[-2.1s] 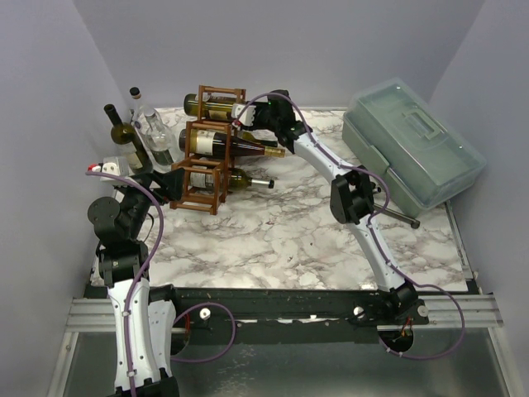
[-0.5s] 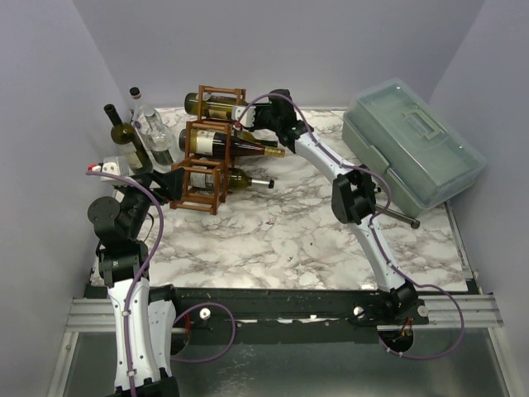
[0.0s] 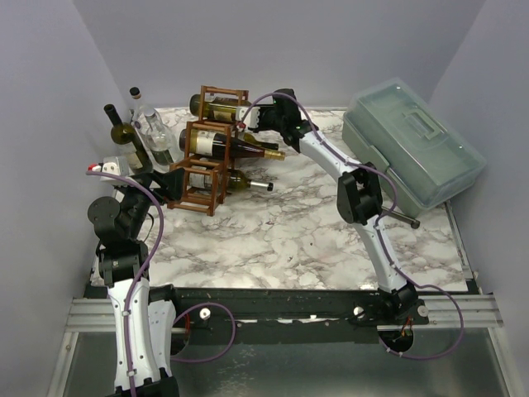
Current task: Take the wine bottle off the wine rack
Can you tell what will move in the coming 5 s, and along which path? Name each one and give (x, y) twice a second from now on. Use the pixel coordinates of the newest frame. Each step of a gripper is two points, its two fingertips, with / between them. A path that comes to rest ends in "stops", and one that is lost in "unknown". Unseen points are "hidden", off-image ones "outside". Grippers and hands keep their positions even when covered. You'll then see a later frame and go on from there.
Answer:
green wine bottle with brown and cream label: (231, 111) (237, 112) (246, 112) (252, 113) (254, 114) (258, 114) (263, 114) (269, 115) (276, 116) (285, 116) (293, 118)
robot's right gripper: (253, 118)/(254, 109) (260, 120)/(261, 112) (269, 123)/(271, 115) (275, 125)/(276, 117) (277, 125)/(279, 117) (280, 125)/(282, 117) (285, 124)/(288, 116) (292, 126)/(295, 118) (302, 128)/(304, 119) (311, 129)/(314, 121) (319, 131)/(323, 122)

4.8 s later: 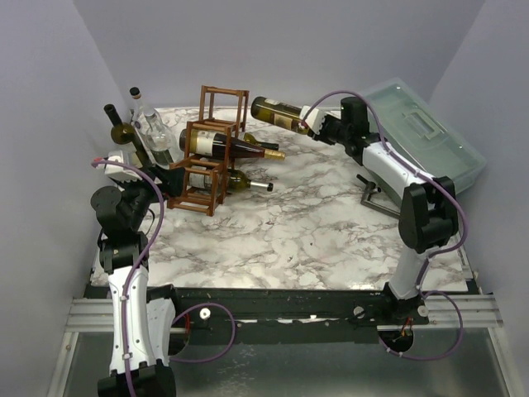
green wine bottle with brown and cream label: (290, 117) (298, 118) (305, 131) (309, 149) (314, 166) (317, 183) (318, 203) (318, 216) (318, 219) (317, 220) (314, 224)
robot's left gripper: (156, 170)/(183, 167) (156, 170)/(183, 168) (168, 177)/(197, 181) (200, 188)/(225, 206) (232, 198)/(252, 225) (268, 205)/(279, 240) (295, 204)/(298, 237) (313, 203)/(312, 234) (319, 203)/(318, 235) (320, 207)/(318, 237) (318, 210)/(317, 234)
robot's right gripper: (316, 130)/(319, 122) (323, 134)/(327, 126) (331, 150)/(335, 142) (337, 178)/(342, 171) (342, 185)/(347, 178) (348, 202)/(352, 194) (350, 221)/(353, 212) (348, 230)/(351, 221) (347, 231)/(349, 223) (346, 232)/(348, 224) (344, 233)/(345, 225)

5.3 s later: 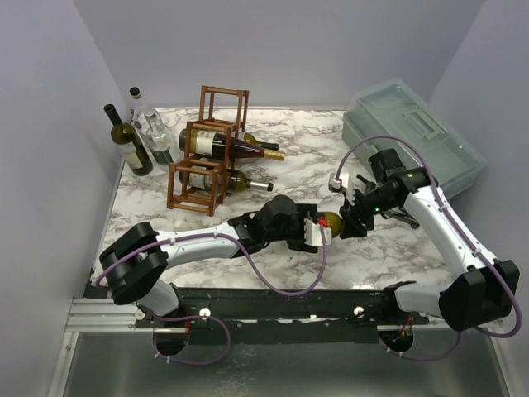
green wine bottle with brown and cream label: (312, 226) (308, 233) (306, 236) (306, 235) (299, 224) (300, 222) (300, 221) (296, 221) (290, 224) stops
robot's left gripper: (315, 213)/(316, 237) (309, 221)/(311, 245) (306, 223)/(314, 247) (307, 222)/(321, 243) (295, 214)/(314, 228) (296, 213)/(315, 227) (297, 213)/(316, 227) (283, 218)/(306, 235) (264, 225)/(287, 240) (250, 225)/(273, 240) (258, 218)/(281, 240)
robot's right gripper: (340, 236)/(342, 224) (334, 231)/(338, 208) (324, 200)/(334, 178) (322, 190)/(333, 169) (317, 182)/(327, 162) (303, 191)/(306, 178) (298, 186)/(299, 181) (291, 191)/(291, 184) (281, 203)/(280, 195) (286, 225)/(281, 203) (297, 232)/(291, 201)

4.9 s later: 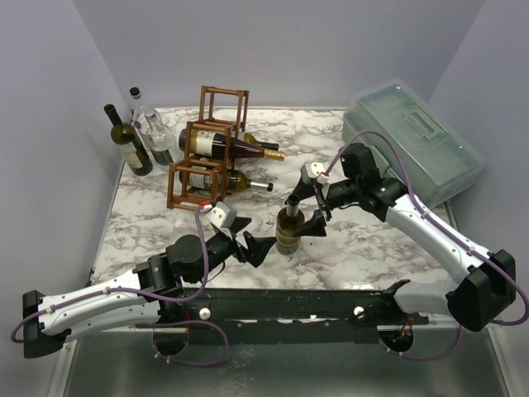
green wine bottle with brown and cream label: (289, 228) (290, 228) (290, 227) (289, 228) (286, 227) (264, 239) (241, 241) (216, 236) (193, 232) (177, 232) (162, 230)
robot's left gripper: (252, 220)/(276, 238) (265, 202)/(285, 230) (288, 195)/(302, 224) (298, 196)/(305, 210) (296, 201)/(300, 209) (271, 206)/(277, 212) (232, 198)/(240, 201) (203, 196)/(212, 197) (179, 196)/(189, 195) (155, 191)/(165, 189) (141, 195)/(150, 192)
robot's right gripper: (293, 233)/(286, 203) (312, 226)/(308, 195) stops

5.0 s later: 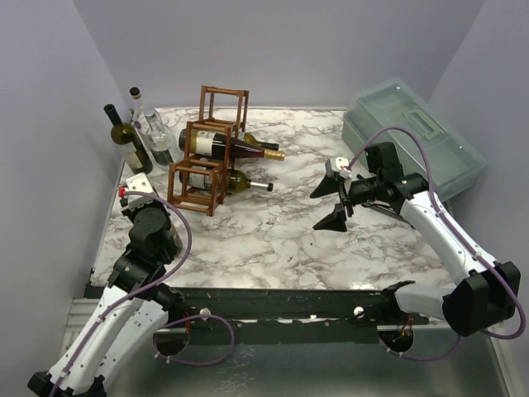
green wine bottle with brown and cream label: (162, 230) (145, 207) (134, 186) (128, 176) (126, 174) stops
robot's left gripper: (135, 195)/(145, 191) (114, 179)/(122, 173) (105, 153)/(114, 149) (98, 144)/(107, 140) (98, 143)/(108, 138) (81, 143)/(112, 127) (81, 161)/(109, 138) (99, 188)/(120, 161) (126, 192)/(152, 173) (153, 186)/(182, 183) (153, 186)/(183, 185)
robot's right gripper: (314, 226)/(310, 197) (314, 229)/(311, 200) (315, 230)/(311, 201) (315, 231)/(311, 203) (315, 231)/(310, 204) (315, 232)/(310, 204) (315, 232)/(310, 204) (315, 232)/(310, 204) (313, 226)/(310, 198) (300, 196)/(299, 168) (264, 168)/(268, 144)

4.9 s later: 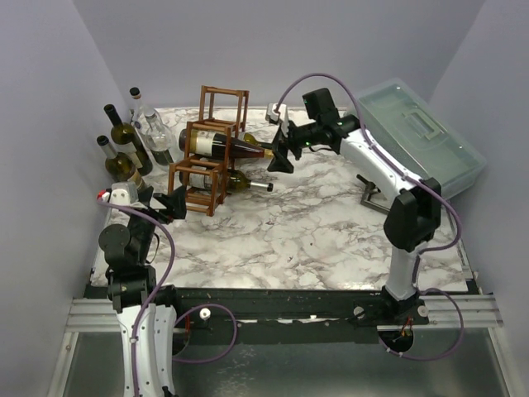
brown wine bottle with gold foil: (224, 146) (224, 146) (224, 146) (224, 146) (223, 146) (223, 146) (222, 146) (222, 146) (226, 147) (236, 150) (242, 152)
robot's right gripper: (268, 170)/(272, 145) (257, 163)/(262, 142) (254, 165)/(257, 153) (254, 164)/(256, 154) (254, 163)/(255, 155) (251, 167)/(253, 153) (252, 164)/(253, 155) (252, 163)/(253, 155) (256, 164)/(258, 156) (264, 168)/(266, 159) (272, 169)/(273, 161)

